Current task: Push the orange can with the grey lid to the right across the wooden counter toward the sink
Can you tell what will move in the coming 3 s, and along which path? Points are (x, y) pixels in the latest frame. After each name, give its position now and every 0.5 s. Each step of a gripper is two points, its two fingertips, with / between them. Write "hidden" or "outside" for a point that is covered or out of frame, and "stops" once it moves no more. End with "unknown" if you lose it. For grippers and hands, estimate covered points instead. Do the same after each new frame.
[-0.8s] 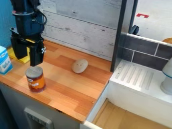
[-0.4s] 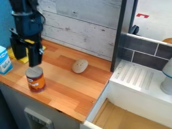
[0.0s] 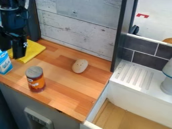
orange can with grey lid: (36, 79) (36, 79) (40, 82) (61, 92) (68, 96) (69, 97) (70, 97)
black robot gripper: (6, 50)/(18, 57) (6, 56)/(19, 65) (16, 65)/(28, 74) (42, 76)/(54, 84) (37, 63)/(50, 70) (22, 45)/(36, 51) (12, 34)/(27, 39)

